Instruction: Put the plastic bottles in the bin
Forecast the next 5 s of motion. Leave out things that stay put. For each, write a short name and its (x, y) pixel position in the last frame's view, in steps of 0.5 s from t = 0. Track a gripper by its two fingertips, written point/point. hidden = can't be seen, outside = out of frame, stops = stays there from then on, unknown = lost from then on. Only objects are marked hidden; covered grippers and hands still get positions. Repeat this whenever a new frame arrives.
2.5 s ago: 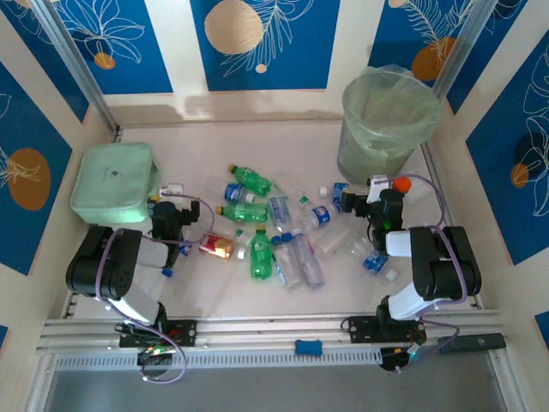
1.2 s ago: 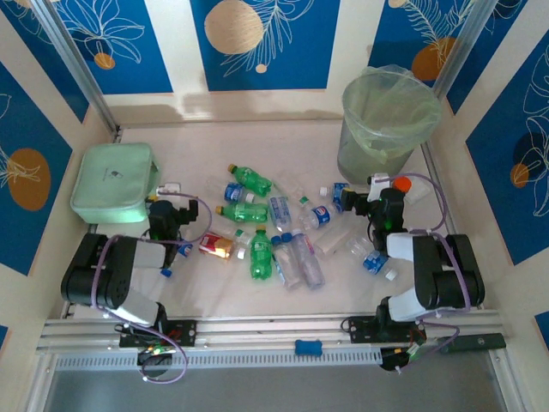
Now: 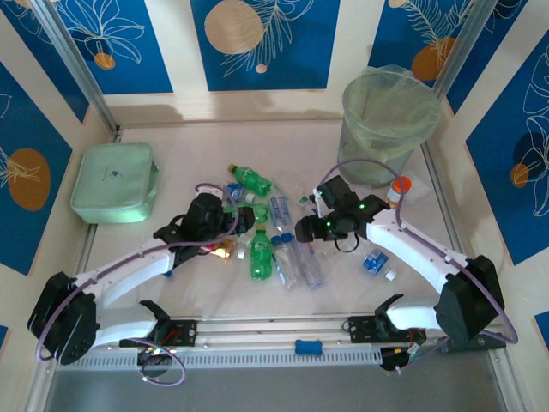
clear bottle with white cap: (308, 260) (308, 260) (306, 260) (305, 257) (305, 252) (317, 203) (359, 123) (377, 100) hidden hidden hidden
square bottle with blue cap and pink flower: (286, 263) (286, 263) (279, 265) (274, 267) stops
tall clear bottle with white strip: (341, 235) (341, 235) (346, 232) (353, 228) (360, 225) (365, 223) stops
robot's left gripper: (222, 215)/(249, 213) (217, 207)/(245, 203) (196, 210)/(224, 202) (191, 212)/(220, 205) (191, 214)/(220, 206) (214, 214)/(242, 209) (244, 217)/(273, 218) (230, 217)/(259, 221) (217, 213)/(248, 217) (216, 216)/(247, 219) (228, 231)/(258, 235)
robot's right gripper: (301, 235)/(323, 232) (300, 255)/(319, 251) (290, 250)/(309, 244) (294, 255)/(312, 249) (295, 246)/(309, 243) (307, 198)/(319, 199) (355, 111)/(367, 115) (385, 76)/(397, 83) (378, 86)/(397, 97) (387, 75)/(409, 87) (335, 140)/(362, 148)

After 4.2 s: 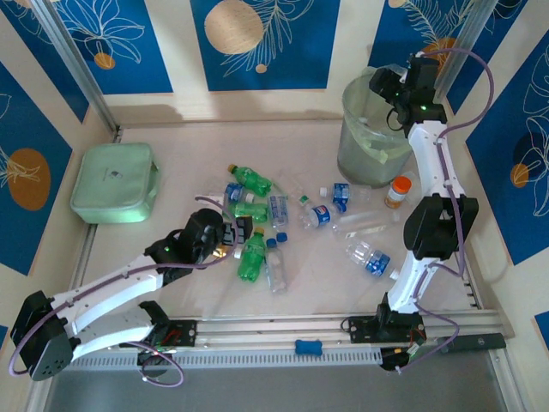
square bottle with blue cap and pink flower: (274, 267) (274, 267) (274, 267) (274, 267) (279, 264) (287, 253) (293, 215) (302, 202) (309, 198) (326, 173) (366, 100)
robot's left gripper: (215, 214)/(246, 217) (219, 219)/(249, 223) (243, 247)/(273, 255) (266, 270)/(297, 281) (264, 274)/(291, 283) (273, 272)/(289, 278) (283, 228)/(297, 233) (295, 217)/(308, 223) (298, 219)/(312, 225) (277, 201)/(303, 209) (241, 200)/(268, 202)
robot's right gripper: (381, 79)/(402, 91) (376, 90)/(399, 101) (319, 169)/(346, 175) (329, 186)/(355, 196) (333, 184)/(359, 196) (332, 185)/(357, 196) (311, 190)/(331, 199) (298, 195)/(312, 201) (298, 197)/(308, 201) (320, 164)/(330, 168) (362, 92)/(374, 98)

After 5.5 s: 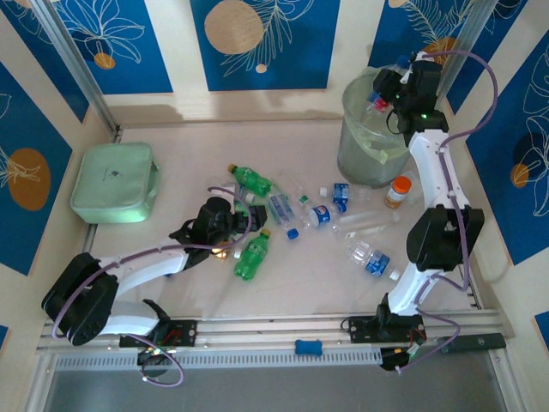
square bottle with blue cap and pink flower: (387, 87) (382, 100) hidden hidden hidden hidden hidden hidden hidden hidden hidden
water bottle with blue label: (372, 260) (372, 260) (372, 260) (372, 260) (372, 260) (366, 260) (353, 259) (347, 256) (352, 250) (346, 217) (338, 179)
robot's left gripper: (234, 207)/(261, 207) (234, 207)/(260, 207) (234, 207)/(260, 207) (237, 208)/(263, 208) (237, 210)/(263, 212) (235, 211)/(260, 213) (234, 211)/(259, 213) (230, 213)/(256, 215) (224, 214)/(251, 215) (219, 213)/(246, 213) (211, 213)/(239, 212)
robot's right gripper: (384, 77)/(397, 84) (373, 90)/(395, 102) (375, 86)/(403, 97) (354, 168)/(384, 179) (367, 226)/(393, 247) (367, 239)/(391, 262) (338, 247)/(364, 267) (334, 249)/(356, 272) (339, 235)/(352, 262) (338, 233)/(346, 249) (339, 222)/(348, 236)

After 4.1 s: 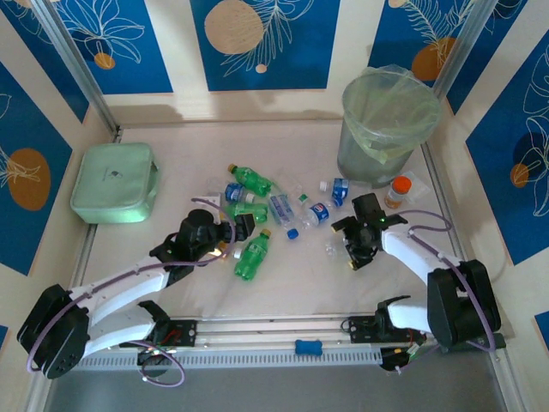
water bottle with blue label: (353, 248) (345, 209) (337, 171) (329, 132) (351, 113) (373, 94) (375, 96) hidden hidden hidden hidden
robot's left gripper: (223, 213)/(249, 214) (218, 212)/(245, 213) (208, 213)/(235, 211) (183, 216)/(210, 207) (181, 221)/(206, 211) (181, 221)/(207, 211) (182, 221)/(207, 211) (173, 217)/(200, 205) (165, 230)/(194, 219) (160, 252)/(190, 242) (162, 255)/(192, 246)
robot's right gripper: (338, 233)/(351, 259) (339, 234)/(347, 249) (335, 211)/(346, 223) (316, 139)/(331, 144) (363, 78)/(378, 84) (369, 94)/(383, 101) (362, 98)/(382, 110) (350, 91)/(379, 103) (301, 150)/(330, 153) (301, 172)/(330, 175) (302, 169)/(330, 172)

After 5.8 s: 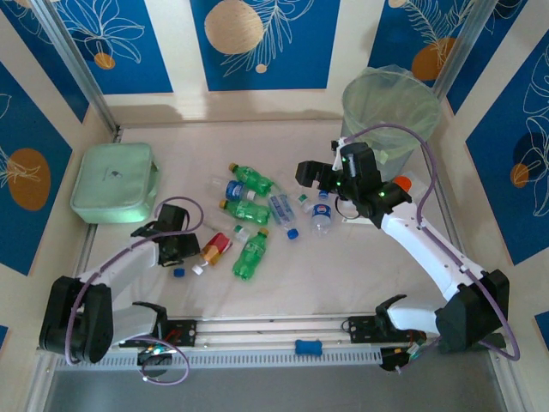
Pepsi bottle: (179, 247) (181, 242) (209, 210) (243, 210) (245, 210) (251, 204) (294, 158) (322, 140) (347, 128) (372, 117) hidden
robot's left gripper: (170, 254)/(191, 247) (175, 246)/(188, 241) (207, 211)/(218, 209) (242, 211)/(252, 213) (246, 211)/(256, 214) (240, 207)/(260, 212) (218, 208)/(245, 209) (220, 211)/(247, 211) stops
robot's right gripper: (302, 170)/(330, 174) (300, 171)/(327, 175) (275, 172)/(296, 176) (248, 188)/(264, 190) (239, 197)/(251, 199) (244, 191)/(254, 192) (284, 152)/(297, 153) (350, 80)/(369, 81) (386, 75)/(404, 79) (371, 104)/(388, 109) (370, 89)/(398, 97)

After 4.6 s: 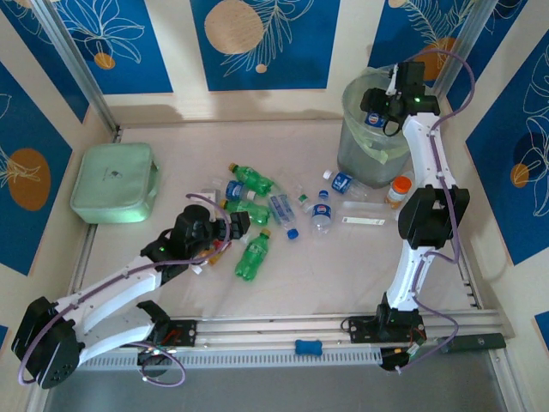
tall clear bottle with white strip: (368, 214) (368, 214) (368, 214) (368, 214) (368, 214) (368, 215) (369, 218) (366, 212) (359, 196) (374, 113) (407, 64)
robot's left gripper: (217, 213)/(245, 213) (217, 213)/(245, 213) (214, 214)/(242, 214) (191, 218)/(218, 211) (182, 224)/(208, 215) (182, 226)/(208, 215) stops
robot's right gripper: (369, 103)/(390, 109) (371, 86)/(400, 95) (364, 131)/(393, 142) (349, 190)/(369, 210) (357, 194)/(370, 219) (361, 201)/(370, 226) (363, 209)/(368, 228) (364, 211)/(369, 229) (356, 187)/(368, 202) (365, 109)/(384, 119) (395, 63)/(414, 72)

